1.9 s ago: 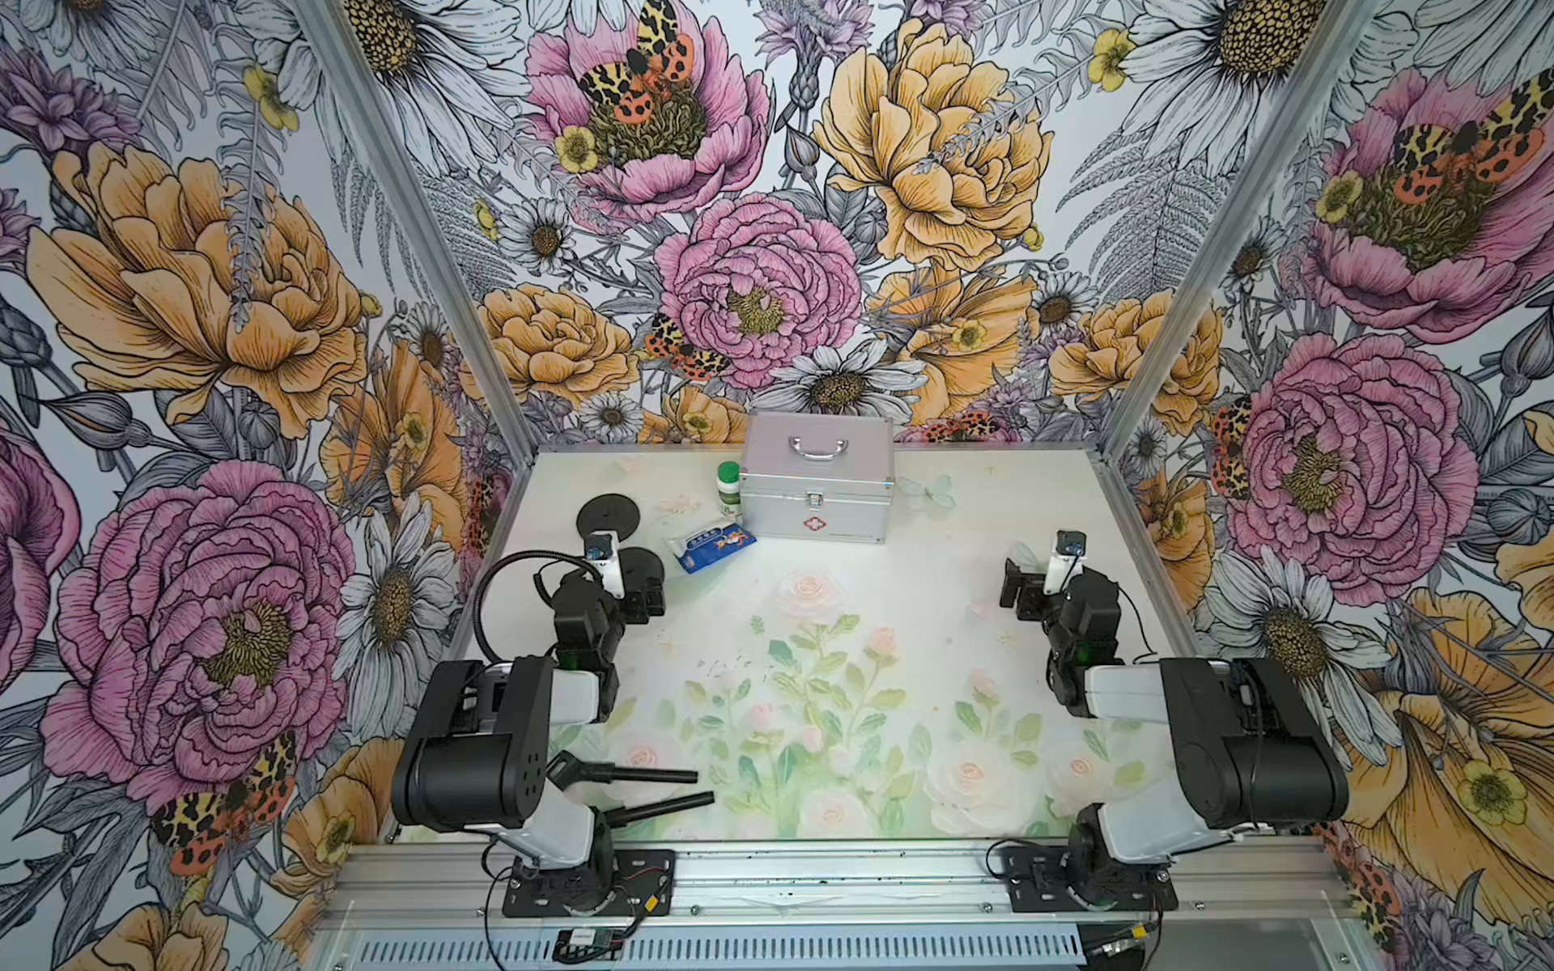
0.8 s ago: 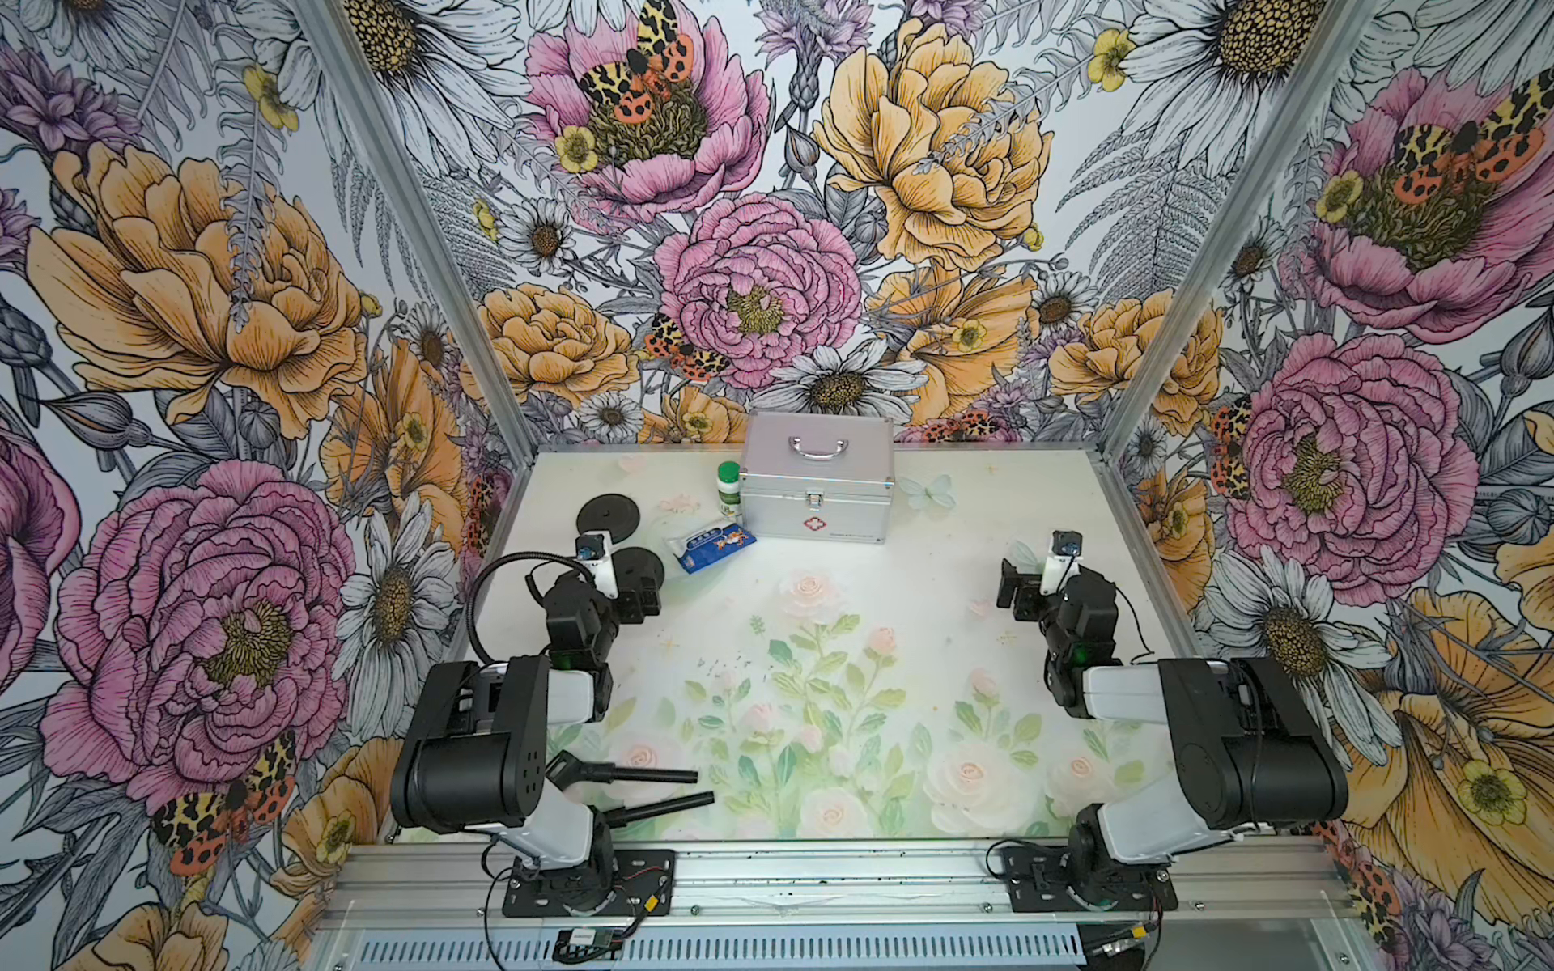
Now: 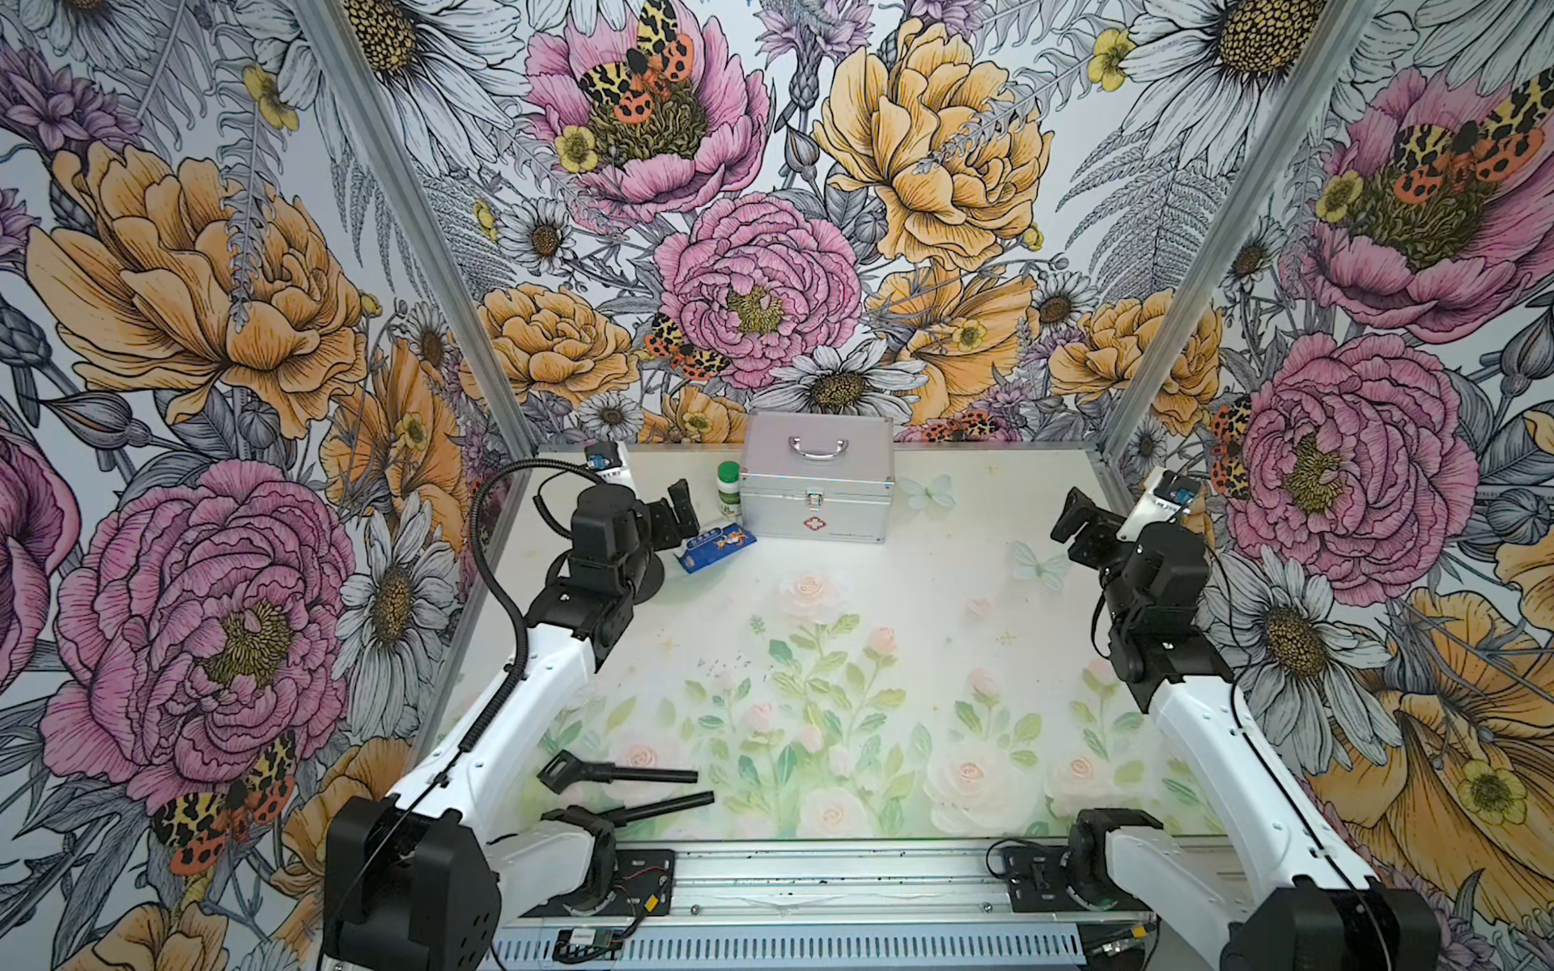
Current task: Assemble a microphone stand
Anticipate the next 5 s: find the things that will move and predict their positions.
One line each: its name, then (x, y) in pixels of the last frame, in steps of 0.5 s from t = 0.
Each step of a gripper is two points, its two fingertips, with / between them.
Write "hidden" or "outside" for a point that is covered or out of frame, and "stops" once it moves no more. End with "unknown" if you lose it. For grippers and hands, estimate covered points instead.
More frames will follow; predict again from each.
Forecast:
black round stand base: (634, 573) (632, 577) (629, 578) (629, 578) (638, 585) (708, 641) (812, 675) (841, 678) stops
robot's left gripper: (617, 499)/(681, 484) (615, 578)/(667, 548) (634, 564)/(686, 542) (626, 574)/(679, 557) (632, 569)/(684, 552) (681, 628)/(737, 617) (828, 670)/(882, 681) (831, 638)/(882, 646) (594, 601)/(647, 567) (543, 615)/(599, 576) (532, 621)/(589, 583)
robot's right gripper: (1072, 492)/(1137, 517) (958, 537)/(1019, 542) (943, 546)/(1004, 547) (949, 543)/(1012, 543) (947, 541)/(1010, 540) (929, 545)/(989, 544) (947, 544)/(1009, 550) (949, 564)/(1012, 562) (803, 644)/(829, 591) (649, 766)/(640, 700) (639, 780)/(629, 725)

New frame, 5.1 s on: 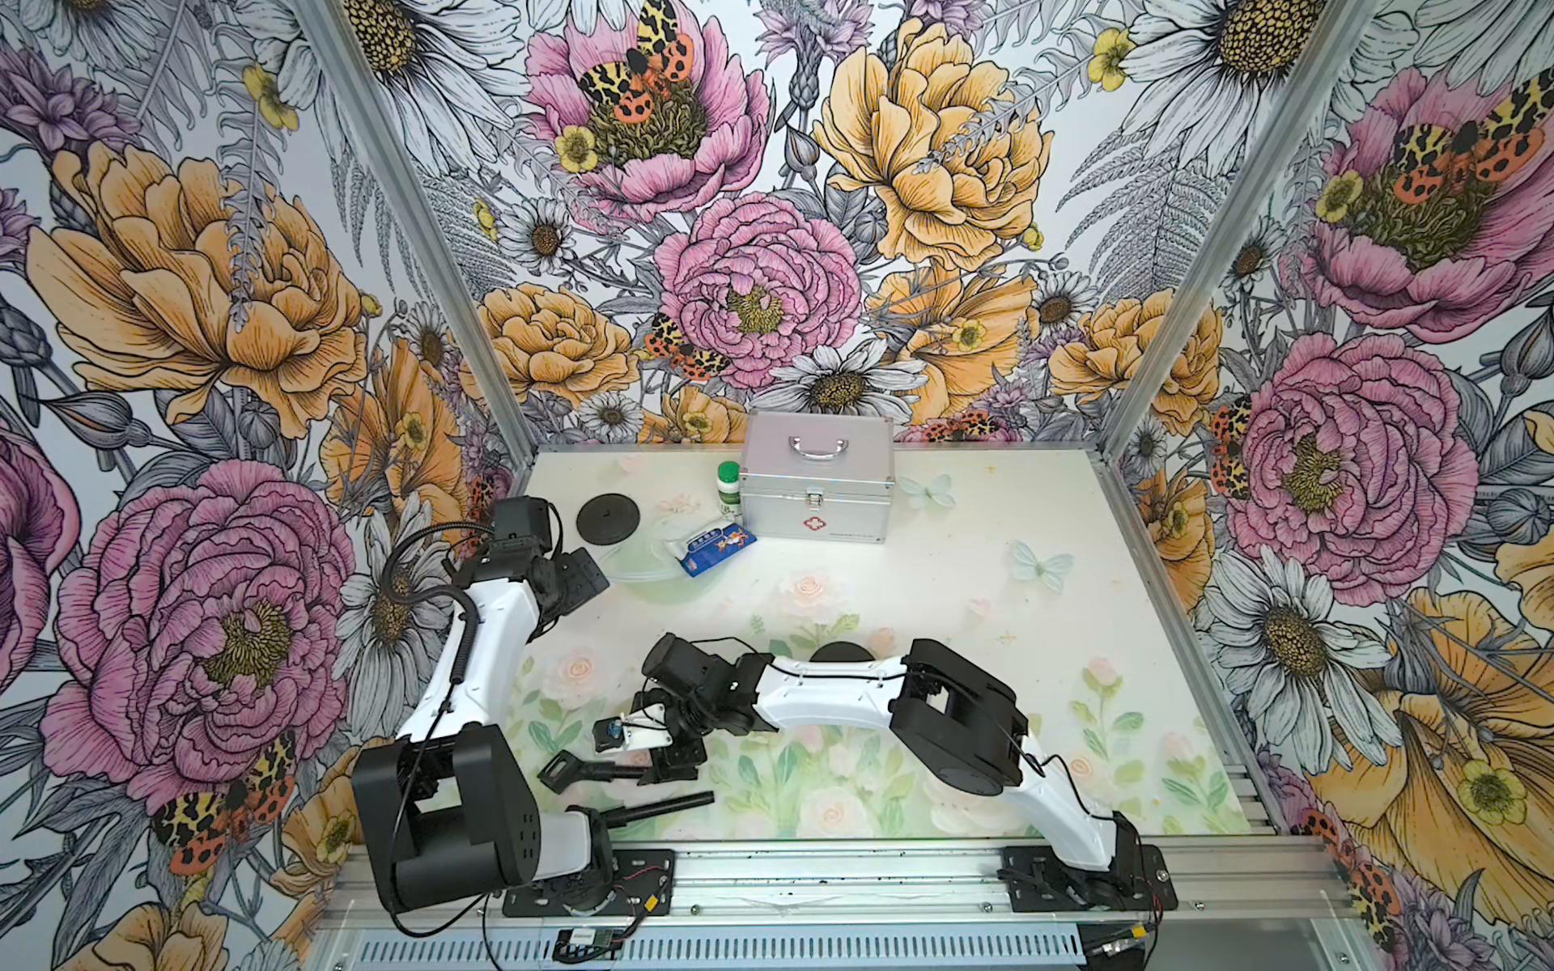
black stand pole with microphone clip: (617, 772) (620, 753) (638, 709) (714, 630) (808, 574) (881, 532) (877, 539) (872, 551) (866, 564) (865, 577) (866, 585)
robot's left gripper: (531, 622)/(588, 583) (530, 625)/(586, 585) (528, 615)/(584, 574) (560, 567)/(612, 526) (672, 517)/(728, 496) (806, 534)/(855, 547) (861, 527)/(889, 544) (866, 520)/(874, 525) (861, 547)/(871, 553) (866, 563)/(876, 572) (868, 571)/(878, 580)
robot's right gripper: (640, 782)/(629, 730) (646, 756)/(643, 738) (659, 712)/(660, 703) (733, 644)/(737, 636) (847, 565)/(855, 561) (889, 554)/(895, 550) (885, 569)/(889, 563) (871, 566)/(874, 560) (866, 583)/(876, 564) (868, 573)/(878, 556) (867, 563)/(874, 552)

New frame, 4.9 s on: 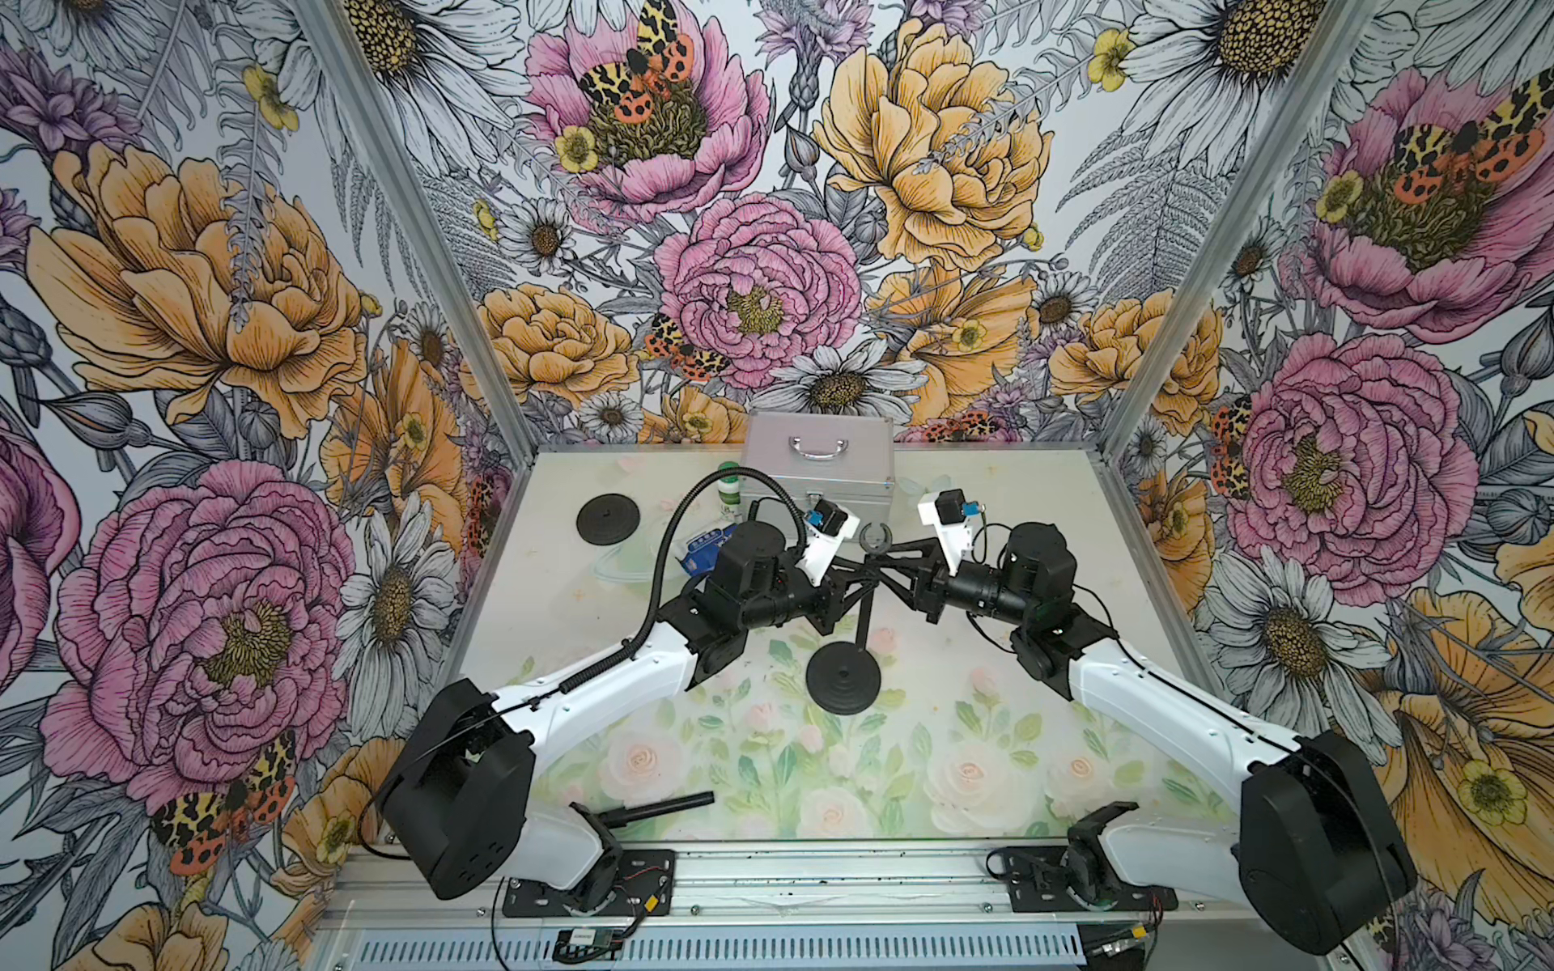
black stand pole with microphone clip: (867, 585) (864, 583) (870, 581) (876, 580) (886, 557) (870, 565) (862, 586) (857, 600) (852, 614) (854, 623) (854, 627)
robot's left gripper: (869, 571)/(878, 580) (862, 571)/(874, 582) (865, 579)/(874, 589) (863, 564)/(885, 589) (866, 564)/(890, 592) (869, 613)/(876, 626) (864, 595)/(872, 612) (863, 602)/(866, 608) (855, 624)/(858, 632) (857, 638)/(860, 646) (857, 641)/(860, 649)
robot's right gripper: (867, 563)/(875, 552) (864, 564)/(869, 556) (857, 570)/(862, 558) (858, 559)/(863, 551) (880, 530)/(888, 522) (861, 541)/(869, 531) (847, 574)/(854, 564) (845, 569)/(852, 556) (841, 632)/(848, 605) stops

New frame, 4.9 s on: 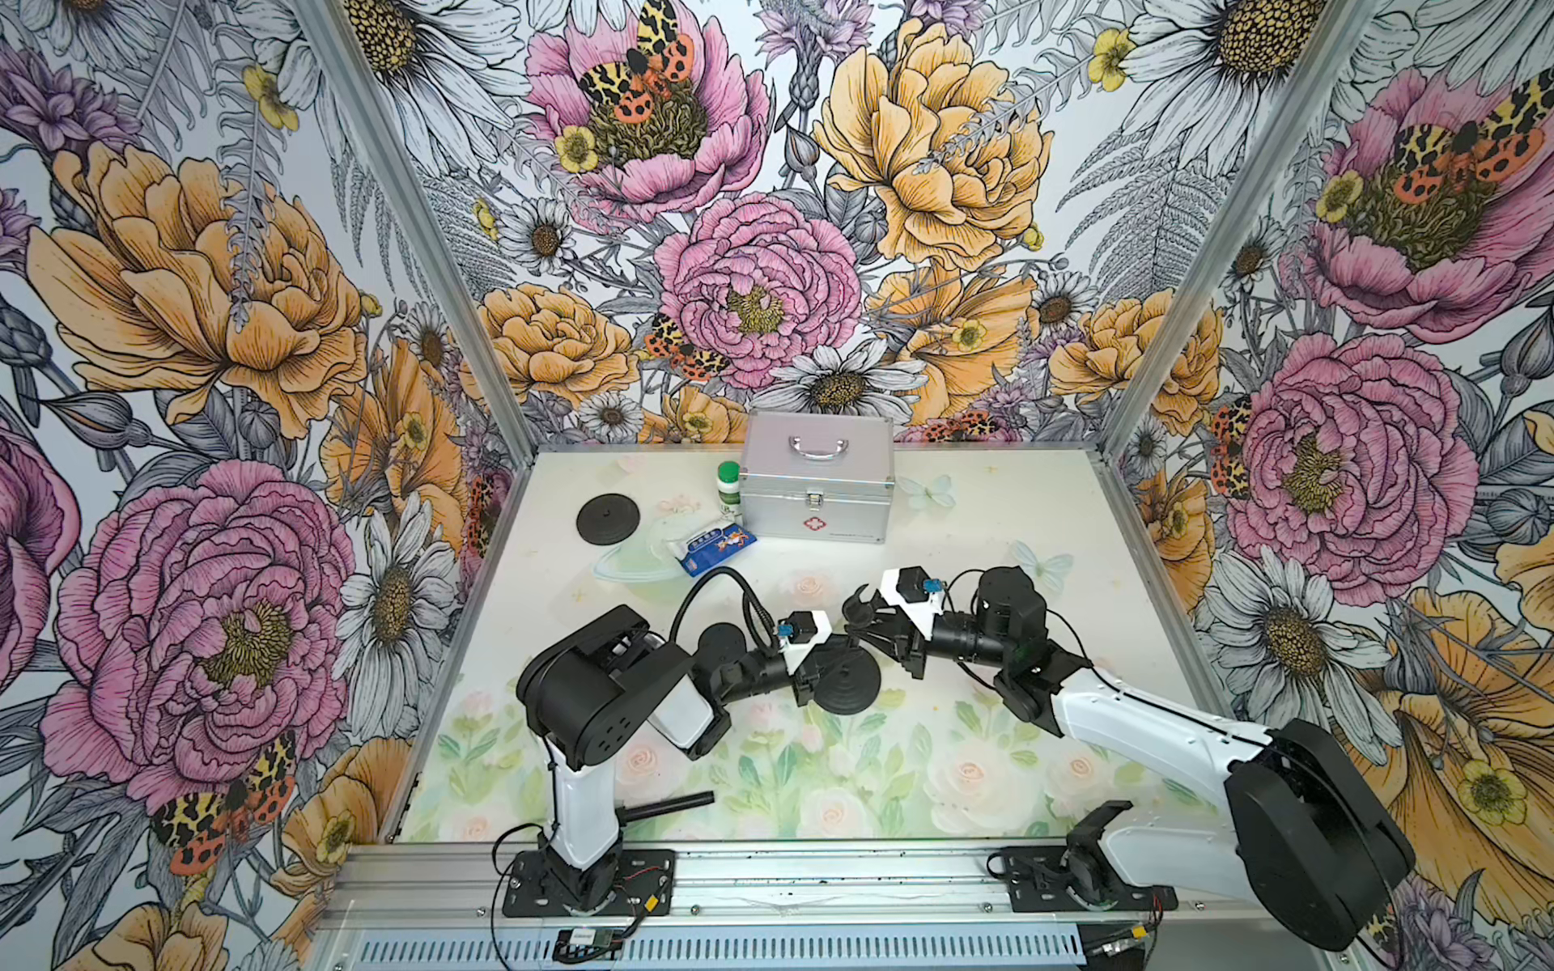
robot's right gripper: (845, 626)/(849, 612) (841, 632)/(846, 620) (841, 628)/(846, 615) (840, 633)/(844, 620) (840, 635)/(843, 621) (840, 636)/(843, 622) (854, 659)/(859, 631) (847, 648)/(845, 621) (838, 638)/(843, 627) (853, 648)/(862, 622) (844, 637)/(843, 624)

